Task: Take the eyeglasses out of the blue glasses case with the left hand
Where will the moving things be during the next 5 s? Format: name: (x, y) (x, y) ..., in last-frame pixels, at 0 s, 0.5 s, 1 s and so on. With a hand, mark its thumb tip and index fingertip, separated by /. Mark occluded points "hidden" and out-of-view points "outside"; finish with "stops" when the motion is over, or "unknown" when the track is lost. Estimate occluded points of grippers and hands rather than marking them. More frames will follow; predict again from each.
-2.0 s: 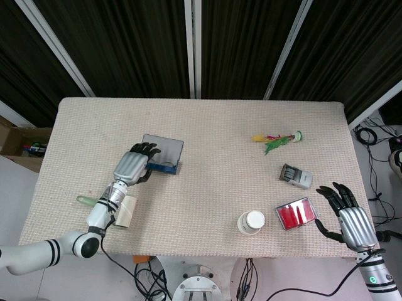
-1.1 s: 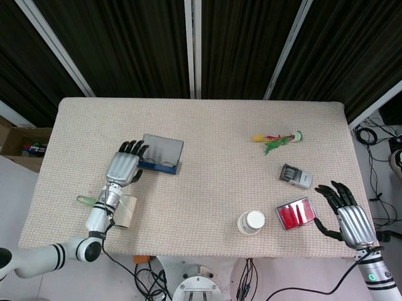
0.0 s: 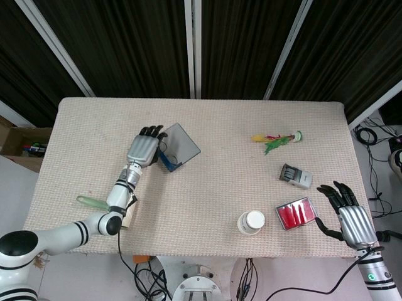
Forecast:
blue glasses case: (174, 147) (174, 147) (173, 149) (165, 154) (155, 154) (154, 154) (153, 159) (156, 161) stops
thin-framed eyeglasses: (166, 152) (165, 152) (163, 153) (156, 152) (148, 145) (149, 146) (154, 149) stops
left hand: (160, 150)/(167, 135) (170, 166)/(177, 160) (169, 167)/(172, 161) (148, 157)/(150, 146) (138, 139)/(139, 132) (154, 138)/(155, 128) (166, 147)/(164, 134) (159, 147)/(162, 136) (159, 147)/(161, 139) (159, 146)/(161, 140) (159, 143)/(160, 137)

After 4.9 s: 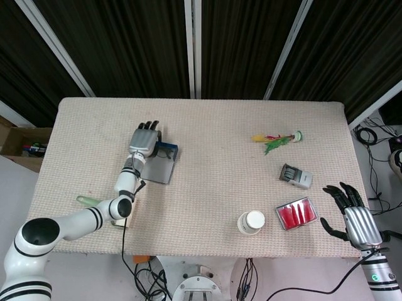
blue glasses case: (156, 161) (157, 154) (158, 153) (160, 151) stops
thin-framed eyeglasses: (156, 152) (156, 147) (153, 156) (153, 161) (153, 161) (153, 161) (153, 161) (153, 161) (154, 165) (161, 179) (177, 196)
left hand: (159, 144)/(160, 138) (159, 137)/(161, 131) (160, 138)/(162, 131) (162, 137)/(165, 127) (162, 142)/(166, 130) (147, 158)/(148, 148) (149, 161)/(150, 154) (151, 160)/(151, 155) (152, 163)/(152, 158) (160, 176)/(160, 171) (173, 190)/(176, 180)

